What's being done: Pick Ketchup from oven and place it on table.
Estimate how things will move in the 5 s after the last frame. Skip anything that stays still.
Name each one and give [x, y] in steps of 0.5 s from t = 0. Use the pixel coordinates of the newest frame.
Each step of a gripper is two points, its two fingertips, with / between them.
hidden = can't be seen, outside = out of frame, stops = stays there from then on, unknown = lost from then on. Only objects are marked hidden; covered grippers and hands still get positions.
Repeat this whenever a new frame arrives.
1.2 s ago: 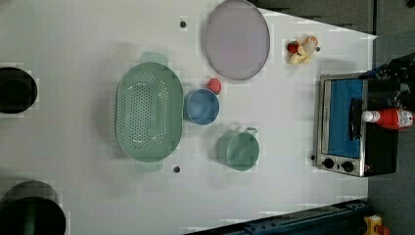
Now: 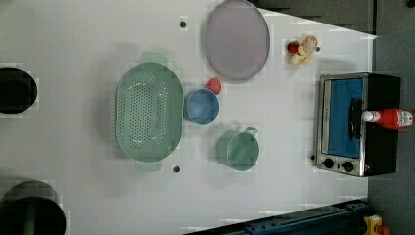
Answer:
red ketchup bottle: [390, 118] [390, 118] [390, 118] [390, 118] [391, 115] [391, 111] [401, 112] [412, 113] hidden [378, 93] [325, 110]
black robot gripper: outside outside outside [410, 106]/[401, 133] [406, 104]/[400, 129] [401, 101]/[400, 126] outside outside outside [375, 75]/[396, 100] [321, 95]/[341, 115]

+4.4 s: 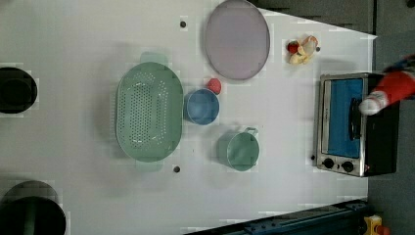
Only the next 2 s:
red ketchup bottle: [389, 90] [336, 106] [287, 121] [285, 116] [273, 116]
black robot gripper: [386, 71]/[407, 97] [331, 91]/[352, 112] [282, 109]/[301, 126] [282, 103]/[299, 123] [276, 101]/[290, 123]

